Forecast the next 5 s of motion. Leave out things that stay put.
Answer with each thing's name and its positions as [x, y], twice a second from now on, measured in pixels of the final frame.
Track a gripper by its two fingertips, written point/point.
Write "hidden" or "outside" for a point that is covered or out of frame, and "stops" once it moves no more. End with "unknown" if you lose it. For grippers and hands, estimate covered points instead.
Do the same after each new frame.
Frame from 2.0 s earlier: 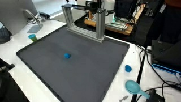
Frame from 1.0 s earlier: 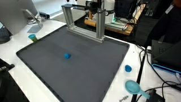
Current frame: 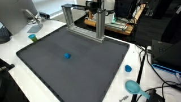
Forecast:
gripper: outside outside outside outside [85, 2]/[94, 4] [85, 2]/[94, 4] [85, 4]/[93, 6] [86, 6]/[93, 8] [84, 6]/[93, 7] [87, 6]/[93, 7] [87, 4]/[93, 6]

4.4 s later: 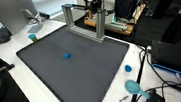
gripper: [87, 7]/[93, 7] [87, 5]/[93, 7] [87, 2]/[93, 4] [85, 0]/[93, 3] [84, 1]/[92, 3] [84, 3]/[91, 5] [85, 3]/[93, 5] [85, 4]/[92, 5] [86, 4]/[93, 6] [87, 5]/[93, 7] [87, 6]/[94, 7]

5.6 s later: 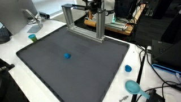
wooden hand roller: [90, 19] [91, 19] [91, 19] [85, 20] [79, 22] [74, 26] [69, 32] [66, 38] [66, 44] [67, 46] [65, 47]
gripper: [88, 8]/[93, 9] [87, 6]/[94, 8] [88, 6]/[93, 7] [85, 3]/[90, 4] [76, 2]/[81, 4] [66, 10]/[70, 12] [67, 11]/[70, 14] [61, 24]/[64, 26] [61, 31]/[64, 34] [63, 33]/[65, 35] [60, 34]/[63, 37]

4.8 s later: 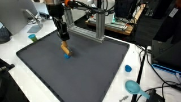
wooden hand roller: [66, 47] [64, 47] [64, 47] [65, 48] [64, 45] [65, 48] [66, 51] [65, 52] [65, 53] [65, 53] [63, 54]
blue play dough: [67, 56] [67, 56] [67, 56] [67, 56] [67, 56] [67, 57] [66, 57] [65, 58] stops
gripper: [61, 34]/[64, 37] [59, 34]/[63, 37] [62, 38]/[65, 40] [62, 38]/[66, 40] [59, 30]/[63, 33] [61, 36]/[65, 38] [62, 39]/[66, 42] [60, 40]/[64, 43] [60, 41]/[64, 44] [60, 41]/[63, 44] [59, 42]/[62, 45]

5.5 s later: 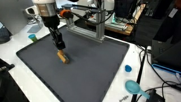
wooden hand roller: [62, 55] [62, 55] [61, 56] [60, 57] [55, 59] [53, 58] [58, 55] [64, 53] [68, 51] [70, 47] [74, 40]
gripper: [57, 43]/[60, 46] [58, 43]/[60, 46] [56, 44]/[59, 47] [55, 45]/[57, 48] [51, 47]/[51, 51] [49, 46]/[50, 49] [53, 40]/[55, 43] [58, 42]/[62, 45] [62, 41]/[66, 43] [63, 38]/[68, 39] [67, 26]/[74, 26]

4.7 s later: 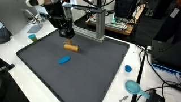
wooden hand roller: [70, 45] [76, 38] [77, 37] [70, 40] [63, 43] [56, 46] [62, 52] [64, 54] [63, 54] [62, 54] [61, 55]
gripper: [63, 33]/[69, 34] [68, 25]/[76, 24] [69, 25]/[76, 24] [65, 28]/[73, 27] [48, 30]/[56, 27] [46, 34]/[54, 31] [54, 44]/[60, 41] [56, 46]/[62, 42] [52, 46]/[59, 43] [54, 46]/[60, 43] [55, 47]/[61, 44]

